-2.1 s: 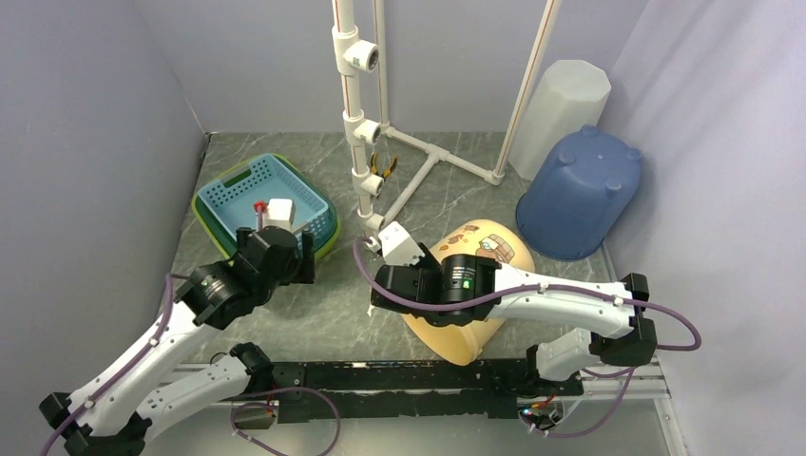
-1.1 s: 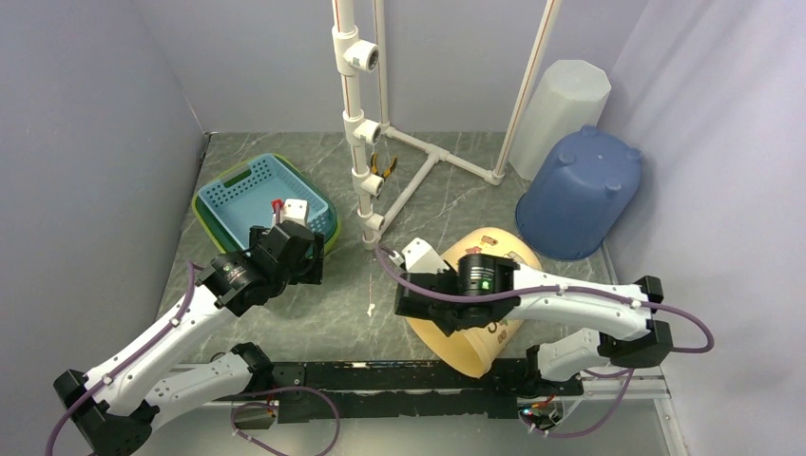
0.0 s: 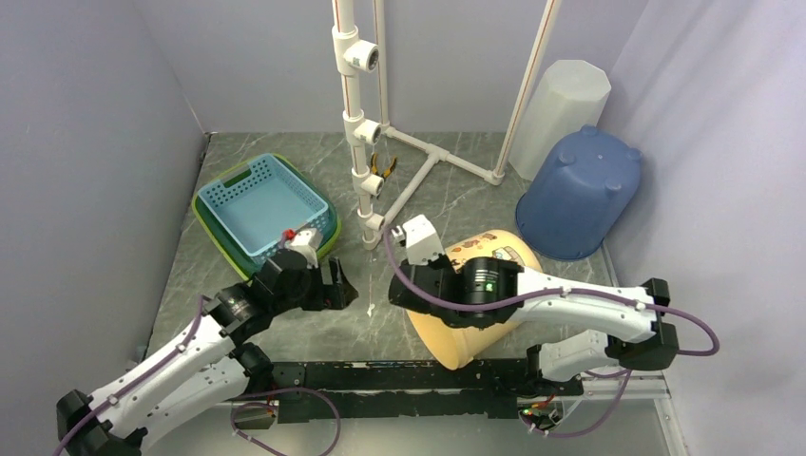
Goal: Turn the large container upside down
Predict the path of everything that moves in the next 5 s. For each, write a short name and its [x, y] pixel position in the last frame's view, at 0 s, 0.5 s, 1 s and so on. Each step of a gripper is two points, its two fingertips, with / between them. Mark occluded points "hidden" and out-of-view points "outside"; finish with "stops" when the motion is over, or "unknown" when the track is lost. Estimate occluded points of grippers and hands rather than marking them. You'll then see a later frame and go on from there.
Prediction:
yellow cartoon-printed bucket: [472, 296] [463, 303] [468, 313] [465, 314] [453, 312] [444, 296] [441, 280] [441, 265] [452, 240] [461, 233] [467, 254]
robot's left gripper: [325, 292]/[356, 292] [371, 287]/[399, 292] [391, 280]/[405, 283] [396, 285]/[402, 286] [374, 289]/[381, 289] [328, 292]/[339, 289] [307, 293]/[327, 290] [330, 279]/[360, 282] [340, 269]/[370, 273] stops
robot's right gripper: [425, 283]/[433, 278] [410, 283]/[418, 280] [414, 284]/[414, 284] [402, 292]/[409, 289] [378, 303]/[385, 300] [363, 320]/[368, 317] [360, 315]/[374, 307] [492, 268]/[522, 275] [499, 240]/[529, 256] [498, 247]/[502, 249] [493, 263]/[496, 265]

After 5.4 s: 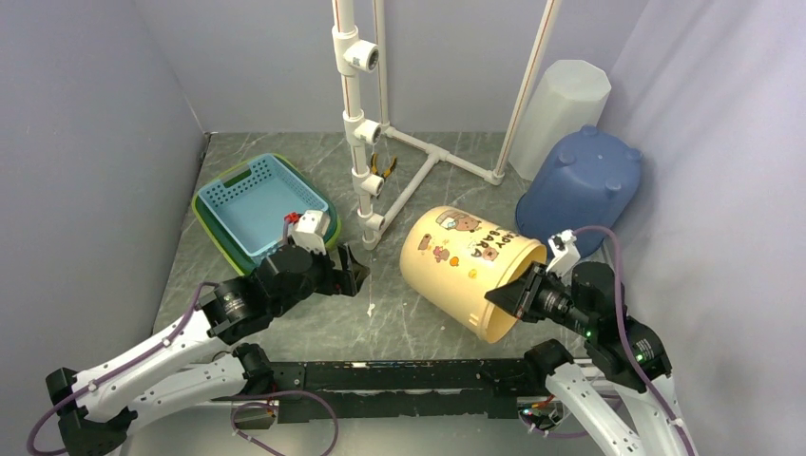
yellow cartoon-printed bucket: [471, 271] [459, 293] [442, 300] [450, 281] [453, 261] [443, 266] [440, 289] stops
robot's left gripper: [335, 262]/[367, 268] [341, 262]/[372, 269] [368, 267]/[396, 276] [383, 270]/[405, 279] [385, 281]/[404, 288] [359, 270]/[385, 281] [341, 276]/[370, 283] [362, 268]/[391, 276] [376, 261]/[403, 271] [369, 245]/[389, 253] [384, 266]/[395, 273]
robot's right gripper: [487, 293]/[490, 294] [472, 314]/[473, 313] [467, 323]/[468, 323] [472, 300]/[488, 301] [499, 269]/[506, 271] [490, 274]/[491, 275] [465, 307]/[466, 306] [463, 315]/[464, 314] stops

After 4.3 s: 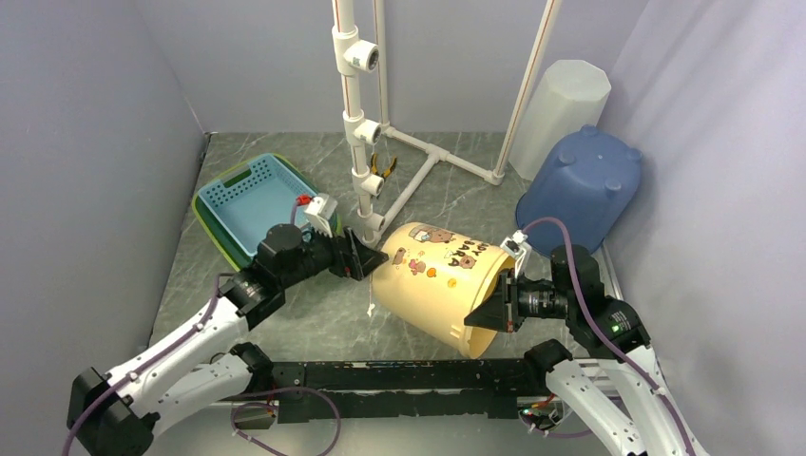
yellow cartoon-printed bucket: [443, 287] [442, 288] [454, 284] [455, 285] [431, 291] [402, 297] [397, 295] [401, 293] [406, 291] [416, 292] [426, 291]
robot's left gripper: [364, 247]/[387, 256] [383, 264]/[397, 271] [388, 277]/[394, 287] [388, 284]/[396, 295] [338, 267]/[358, 279] [319, 284]/[345, 287] [327, 279]/[354, 282] [328, 278]/[354, 281] [330, 280]/[356, 286] [334, 273]/[359, 282] [336, 275]/[360, 286]
robot's right gripper: [465, 319]/[466, 318] [464, 321]/[465, 321] [472, 294]/[488, 295] [477, 272]/[478, 273] [449, 285]/[450, 285] [410, 290]/[414, 291] [424, 287]/[450, 289] [444, 265]/[457, 265] [456, 264]/[458, 265] [468, 262]/[470, 263] [480, 265]/[480, 266]

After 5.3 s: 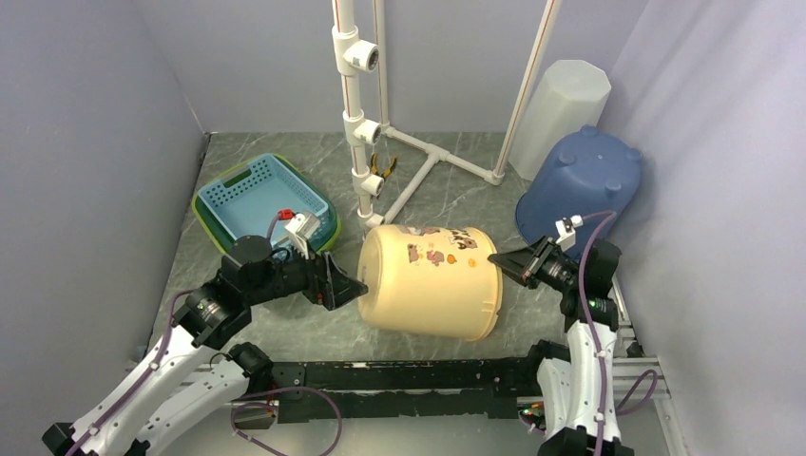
yellow cartoon-printed bucket: [429, 282] [429, 272] [439, 276] [449, 283] [445, 260] [443, 261] [443, 261] [443, 261] [444, 261] [475, 268] [518, 273]
robot's left gripper: [347, 273]/[367, 286] [360, 263]/[378, 278] [364, 269]/[380, 283] [364, 274]/[380, 288] [339, 274]/[366, 281] [298, 253]/[334, 254] [282, 229]/[322, 226] [240, 220]/[279, 208] [242, 225]/[278, 212] stops
robot's right gripper: [490, 261]/[490, 262] [496, 271]/[496, 273] [506, 299]/[507, 301] [516, 282]/[522, 290] [512, 244]/[538, 252] [499, 256]/[526, 263] [483, 234]/[519, 235] [402, 240]/[444, 221] [389, 229]/[429, 209] [430, 240]/[472, 228] [459, 231]/[504, 227]

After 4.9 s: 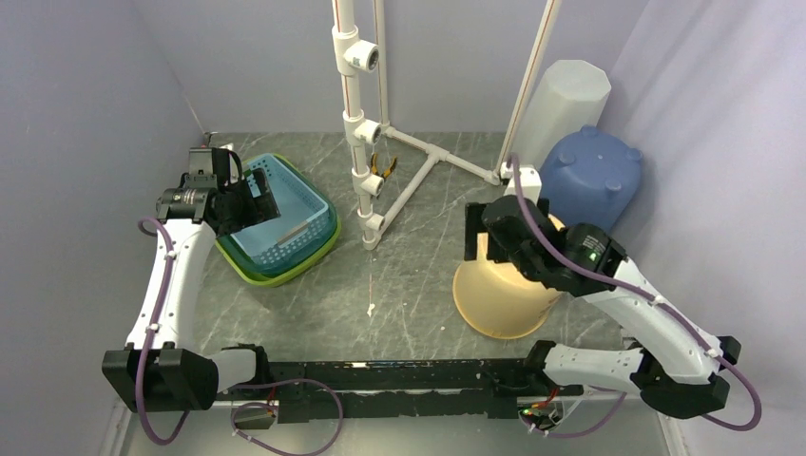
yellow cartoon-printed bucket: [516, 273] [533, 272] [566, 278] [580, 281] [583, 282] stops
robot's left gripper: [241, 227]/[277, 214] [231, 231]/[268, 217] [232, 236]/[268, 222] [229, 238]/[265, 222] [217, 243]/[251, 222] [230, 247]/[252, 230] [242, 239]/[242, 239] [236, 225]/[236, 225] [237, 245]/[237, 245] [248, 265]/[248, 265] [249, 265]/[249, 265]
robot's right gripper: [469, 238]/[514, 235] [417, 248]/[457, 241] [480, 255]/[521, 264] [476, 243]/[517, 254] [486, 255]/[525, 265] [491, 252]/[531, 262] [457, 249]/[493, 256] [413, 244]/[435, 246] [334, 274]/[354, 267] [296, 254]/[313, 252] [288, 247]/[302, 250]

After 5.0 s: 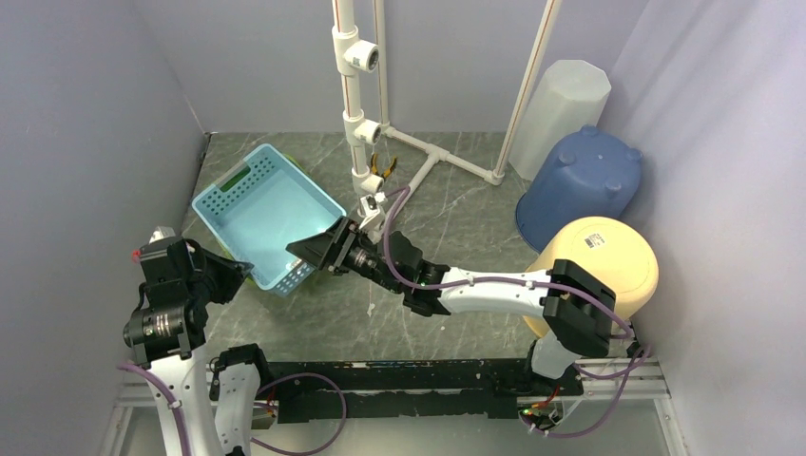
light blue perforated basket: [270, 219] [267, 215] [279, 222] [291, 222] [310, 263] [364, 314] [437, 280] [468, 255] [469, 240] [458, 248] [458, 260]
robot's left gripper: [249, 265]/[249, 265] [250, 263]/[250, 263] [237, 278]/[252, 253] [199, 274]/[224, 239] [182, 270]/[209, 233] [185, 265]/[213, 229] [197, 264]/[225, 230] [211, 265]/[237, 233] [213, 265]/[240, 233] stops
robot's right gripper: [288, 246]/[302, 249] [289, 242]/[296, 244] [286, 246]/[289, 245] [303, 256]/[306, 253] [360, 301]/[361, 294] [415, 341]/[415, 335] [454, 307]/[458, 302] [479, 262]/[485, 258] [468, 265]/[472, 260] [444, 299]/[446, 293] [436, 315]/[441, 303]

